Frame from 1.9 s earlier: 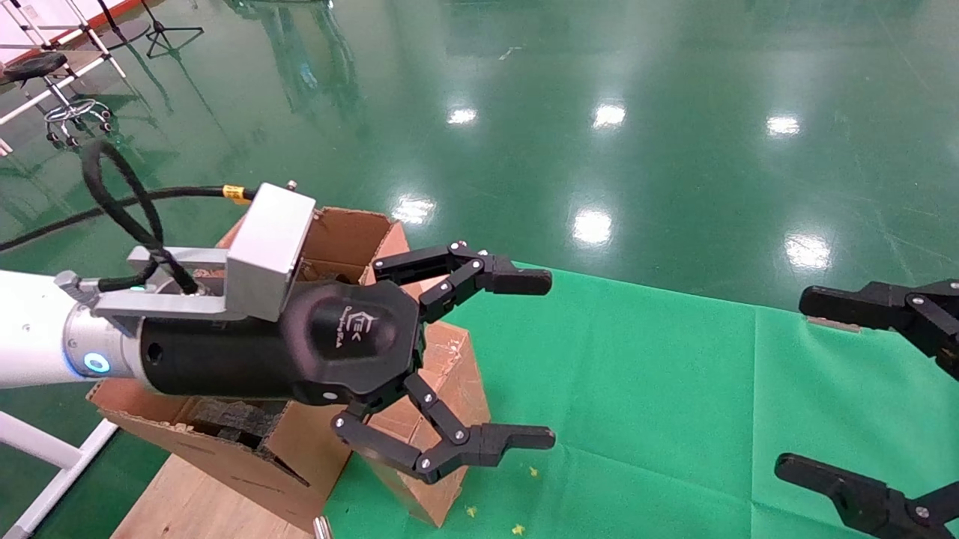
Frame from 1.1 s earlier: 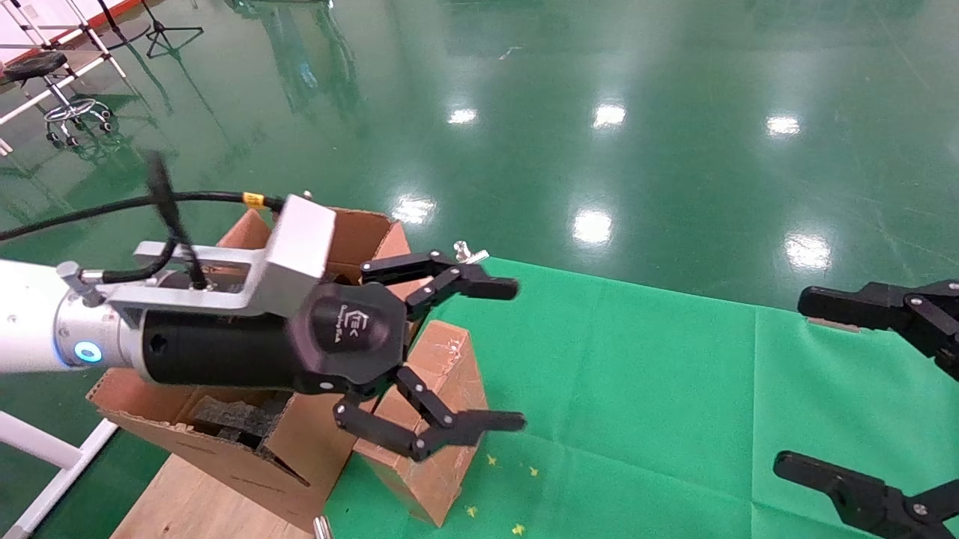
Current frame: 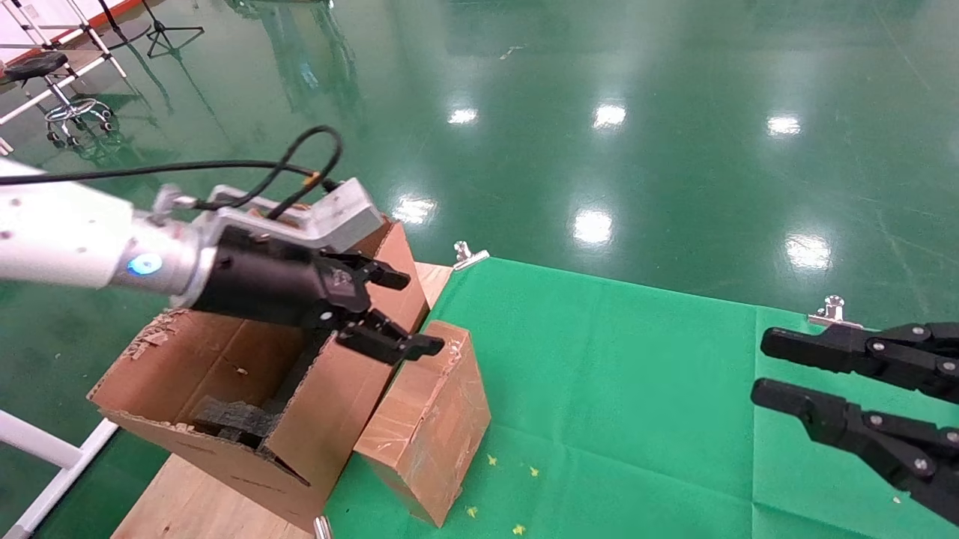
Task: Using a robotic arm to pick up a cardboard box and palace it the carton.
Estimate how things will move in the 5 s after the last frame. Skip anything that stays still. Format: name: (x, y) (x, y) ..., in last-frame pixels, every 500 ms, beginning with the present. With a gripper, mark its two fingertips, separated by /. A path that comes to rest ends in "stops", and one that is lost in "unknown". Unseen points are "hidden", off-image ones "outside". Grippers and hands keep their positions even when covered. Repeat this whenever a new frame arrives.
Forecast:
small taped cardboard box: (426, 421) (426, 421) (424, 421) (422, 421) (416, 422) (399, 320) (272, 218) (198, 261) (209, 314) (228, 339) (238, 356)
robot's left gripper: (445, 347)/(426, 288) (459, 377)/(432, 327) (446, 413)/(421, 362) (440, 421)/(417, 370) (442, 414)/(423, 373) (437, 348)/(427, 329) (303, 170)/(293, 161) (212, 240)/(201, 234) (220, 274)/(210, 269) (234, 316)/(226, 312) (249, 343)/(242, 340)
robot's right gripper: (909, 449)/(917, 381) (904, 420)/(906, 403) (904, 415)/(906, 407) (905, 418)/(906, 405) (907, 441)/(914, 386) (928, 486)/(941, 360) (949, 514)/outside stops

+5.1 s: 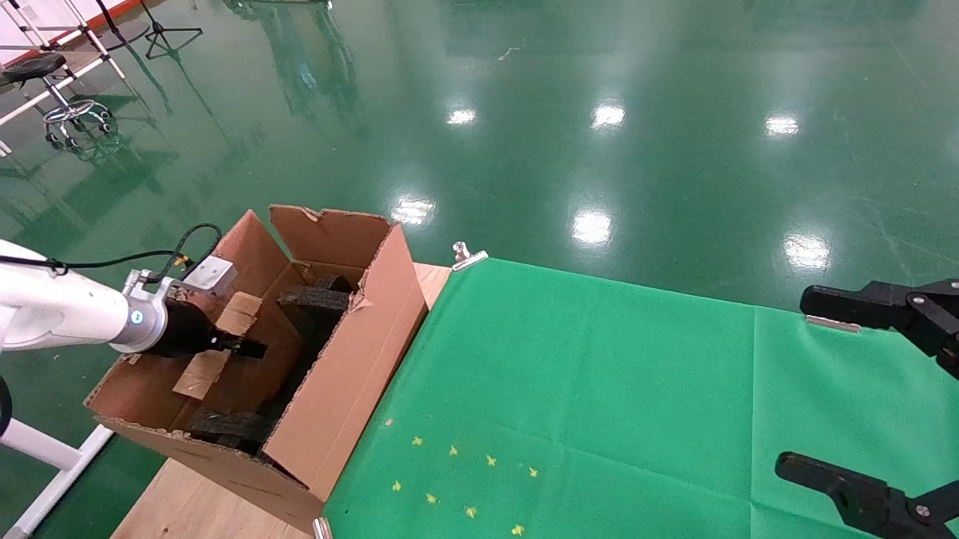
small taped cardboard box: (240, 359) (240, 358) (241, 356) (270, 373) (276, 379) stops
robot's left gripper: (251, 346)/(245, 343) (255, 351)/(245, 346) (259, 356)/(236, 344) (267, 339)/(232, 321) (291, 286)/(255, 263) (303, 283)/(269, 255) (361, 283)/(332, 249) (431, 293)/(408, 247) (494, 325)/(478, 255) (540, 402)/(537, 286) (548, 441)/(550, 302)

